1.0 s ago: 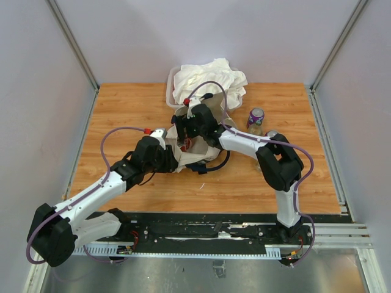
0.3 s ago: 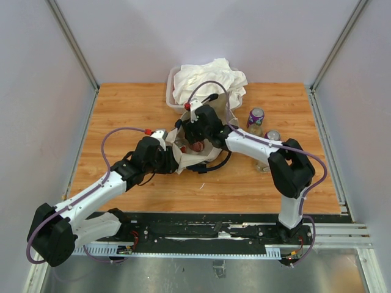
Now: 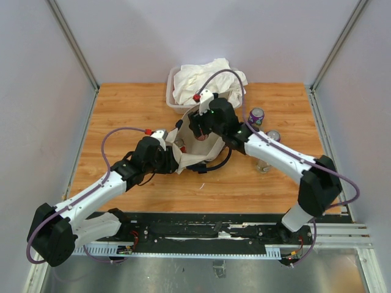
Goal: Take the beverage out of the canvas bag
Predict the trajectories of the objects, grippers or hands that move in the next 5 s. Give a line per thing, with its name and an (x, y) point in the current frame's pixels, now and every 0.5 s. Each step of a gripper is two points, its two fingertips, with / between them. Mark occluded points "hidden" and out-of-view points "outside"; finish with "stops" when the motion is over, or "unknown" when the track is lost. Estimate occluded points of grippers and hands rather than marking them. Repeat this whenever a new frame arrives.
red soda can: (201, 133) hidden hidden hidden (241, 156) stops
robot's right gripper: (190, 125)/(202, 117) (221, 112)/(236, 104) (231, 139)/(246, 134) (233, 150)/(247, 148) (232, 146)/(249, 144) (223, 126)/(240, 120) (193, 125)/(202, 118) (183, 149)/(195, 138) (175, 152)/(186, 139) (172, 151)/(183, 140) (172, 150)/(180, 141)

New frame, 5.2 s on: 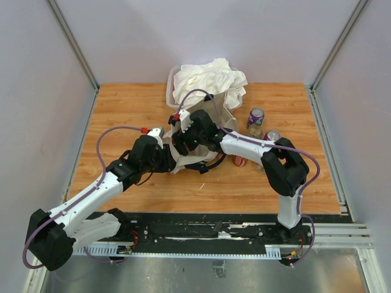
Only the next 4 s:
red soda can: (180, 145) (187, 137) (223, 126) hidden hidden (235, 171) stops
robot's left gripper: (169, 163)/(176, 163) (170, 163)/(178, 163) (168, 158)/(176, 158) (161, 144)/(171, 143) (152, 140)/(169, 139) (143, 135)/(164, 133) (139, 130)/(161, 129) (132, 124)/(156, 122) (116, 117)/(140, 112)
robot's right gripper: (175, 150)/(183, 141) (183, 138)/(193, 128) (214, 124)/(228, 114) (234, 158)/(247, 149) (233, 173)/(246, 166) (228, 170)/(241, 164) (227, 172)/(247, 163) (258, 121)/(283, 119) (307, 116)/(330, 127)

